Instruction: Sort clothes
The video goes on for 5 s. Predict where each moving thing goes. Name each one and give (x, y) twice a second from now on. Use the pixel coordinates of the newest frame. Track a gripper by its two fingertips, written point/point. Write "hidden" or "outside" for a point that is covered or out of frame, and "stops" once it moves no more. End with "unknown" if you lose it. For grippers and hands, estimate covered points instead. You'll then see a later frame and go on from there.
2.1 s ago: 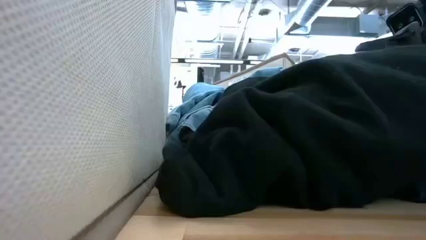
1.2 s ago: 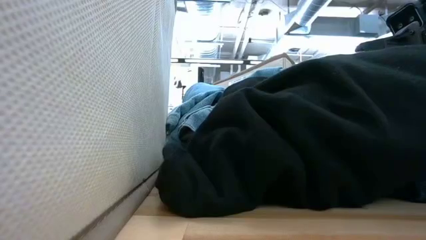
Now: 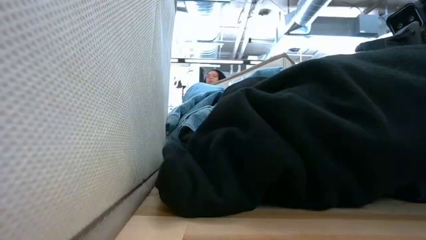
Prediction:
turquoise shorts: hidden hidden hidden hidden hidden hidden hidden hidden hidden (179, 46) (202, 46)
robot's left gripper: (159, 11)/(159, 11) (184, 35)/(184, 35) (176, 72)/(176, 72) (148, 106)/(153, 102) (140, 129)/(147, 129) (127, 148)/(131, 153) (118, 167)/(119, 173) (124, 162)/(124, 162) (160, 83)/(160, 83) (181, 16)/(181, 15) outside
robot's right gripper: (353, 57)/(350, 59) (342, 60)/(341, 62) (341, 25)/(340, 28) outside outside outside outside outside outside outside outside

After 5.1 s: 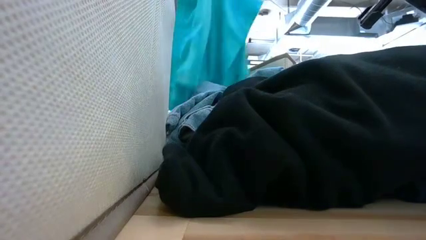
turquoise shorts: (206, 45) (218, 23) (214, 16) (245, 38) (255, 39) (258, 51) (252, 62) (250, 67) stops
robot's left gripper: outside outside outside outside outside (273, 18)/(273, 17) (262, 64)/(262, 64) (270, 71)/(276, 61) (250, 48)/(258, 39) (228, 82)/(239, 74) (240, 84)/(247, 78)

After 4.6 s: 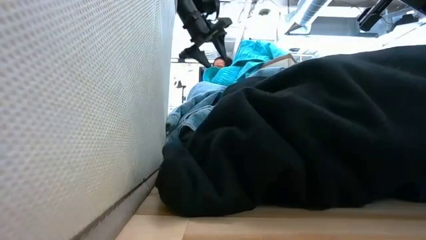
turquoise shorts: (250, 67) (252, 68) (253, 69) (253, 69) (257, 69) (263, 68) (262, 71) (262, 75) stops
beige fabric bin with handle: (283, 109) (283, 109) (283, 109) (283, 109) (287, 108) (293, 107) stops
robot's left gripper: (230, 86)/(241, 78) (246, 80)/(250, 75) (259, 54)/(260, 53) (239, 83)/(247, 77) (257, 84)/(262, 79) (280, 64)/(283, 60) (278, 38)/(282, 24) (250, 72)/(253, 67) (268, 73)/(273, 69) (245, 26)/(247, 20) (237, 55)/(235, 49)

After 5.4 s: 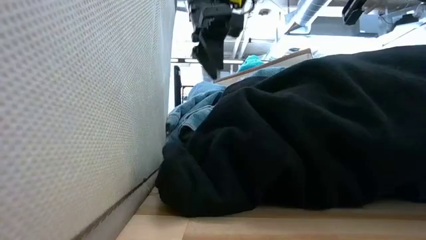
light blue denim shorts: (214, 115) (214, 116) (213, 119) (213, 117) (224, 81) (225, 18) (263, 19) (294, 33) (299, 45) (304, 48) (307, 47)
robot's left gripper: (227, 95)/(230, 88) (223, 115)/(227, 109) (225, 138)/(231, 133) (219, 151)/(220, 150) (220, 78)/(221, 76) outside outside (279, 12)/(281, 10) (266, 70)/(268, 68) (265, 98)/(270, 94) (266, 56)/(276, 41)

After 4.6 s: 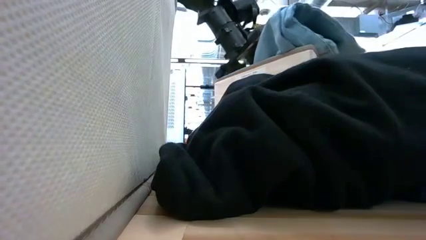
light blue denim shorts: (306, 48) (307, 47) (306, 52) (295, 64) (283, 72) hidden hidden hidden hidden hidden hidden
beige fabric bin with handle: (296, 105) (298, 105) (300, 105) (297, 105) (294, 103) (295, 101) (298, 100) (302, 102) stops
robot's left gripper: (268, 96)/(276, 87) (266, 45)/(275, 30) (301, 47)/(303, 41) (282, 100)/(282, 99) (278, 111)/(286, 104) (267, 120)/(276, 113) (272, 70)/(280, 53) outside outside outside outside
robot's right gripper: outside outside outside outside outside outside outside outside outside (394, 9)/(392, 51) (333, 67)/(347, 104)

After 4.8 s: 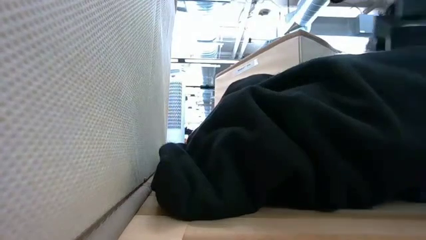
black sweatshirt: (310, 139) (303, 144) (292, 136) (266, 90) hidden hidden hidden hidden hidden hidden hidden
robot's right gripper: (347, 47)/(356, 85) (340, 129)/(359, 151) (328, 91)/(329, 93) outside outside outside outside outside outside outside outside

